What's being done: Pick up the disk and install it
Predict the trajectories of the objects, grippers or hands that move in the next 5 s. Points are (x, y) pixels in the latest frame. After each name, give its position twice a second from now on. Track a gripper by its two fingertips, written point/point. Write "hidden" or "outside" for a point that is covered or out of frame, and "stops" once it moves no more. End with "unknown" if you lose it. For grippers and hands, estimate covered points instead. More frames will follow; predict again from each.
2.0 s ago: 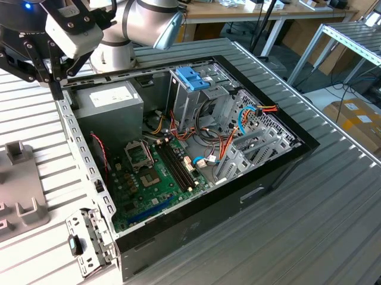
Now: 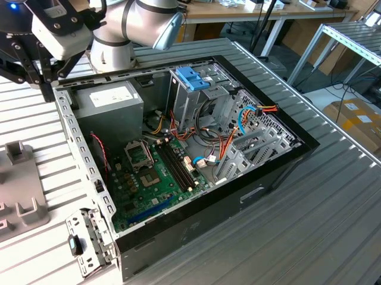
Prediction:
gripper: (56, 105)/(56, 105) (55, 105)/(54, 105) (53, 105)/(52, 106) (51, 106)/(51, 106) (50, 106)/(49, 106) (49, 106)/(48, 107) (47, 107)/(47, 107) (46, 107)/(46, 107) (45, 107)/(45, 107) stops

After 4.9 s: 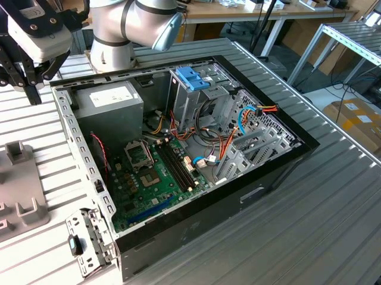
gripper: (43, 108)/(42, 108) (41, 108)/(41, 108) (40, 108)/(40, 108) (40, 109)/(39, 109) (39, 109)/(38, 109) (38, 109)/(38, 109) (37, 109)/(36, 109) (35, 110)/(35, 110) (34, 110)/(33, 110) stops

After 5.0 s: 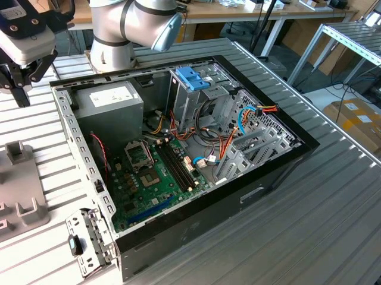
gripper: (32, 111)/(31, 111) (30, 111)/(30, 111) (29, 111)/(28, 111) (28, 111)/(27, 112) (26, 112)/(26, 112) (25, 112)/(25, 112) (24, 112)/(23, 113) (21, 113)/(21, 113) (20, 113)/(19, 114) (18, 114)/(17, 114) (16, 114)/(16, 114)

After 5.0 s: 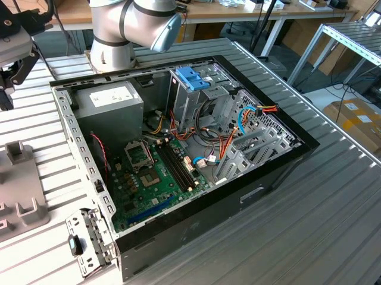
gripper: (16, 114)/(16, 114) (14, 115)/(14, 115) (13, 115)/(12, 115) (11, 116)/(10, 116) (8, 116)/(8, 116) (6, 117)/(6, 117) (4, 117)/(4, 117) (3, 118)/(2, 118) (1, 118)/(0, 118) outside outside

